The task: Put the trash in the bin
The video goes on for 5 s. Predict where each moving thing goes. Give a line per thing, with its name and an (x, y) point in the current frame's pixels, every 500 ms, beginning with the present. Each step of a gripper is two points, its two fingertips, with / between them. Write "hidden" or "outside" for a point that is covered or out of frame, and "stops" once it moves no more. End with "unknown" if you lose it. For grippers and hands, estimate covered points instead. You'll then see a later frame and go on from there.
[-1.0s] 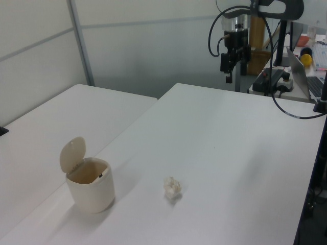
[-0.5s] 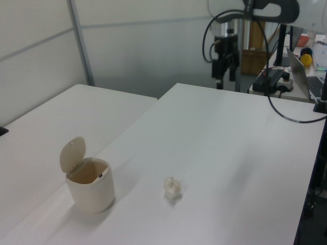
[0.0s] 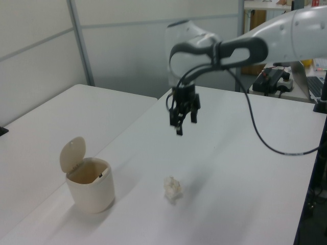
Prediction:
crumpled white paper ball: (172, 187) (172, 187) (172, 188) (173, 188) (167, 182) (142, 157) (116, 148) (98, 157) hidden hidden hidden
gripper: (194, 124)/(181, 135) (177, 156)/(162, 172) (174, 172)/(160, 190) (181, 181)/(169, 200) (175, 184)/(168, 194) (145, 152)/(137, 157) (120, 139)/(111, 141) (101, 157)/(92, 159) (104, 157)/(81, 163) (124, 146)/(100, 157) (178, 108)/(164, 120)

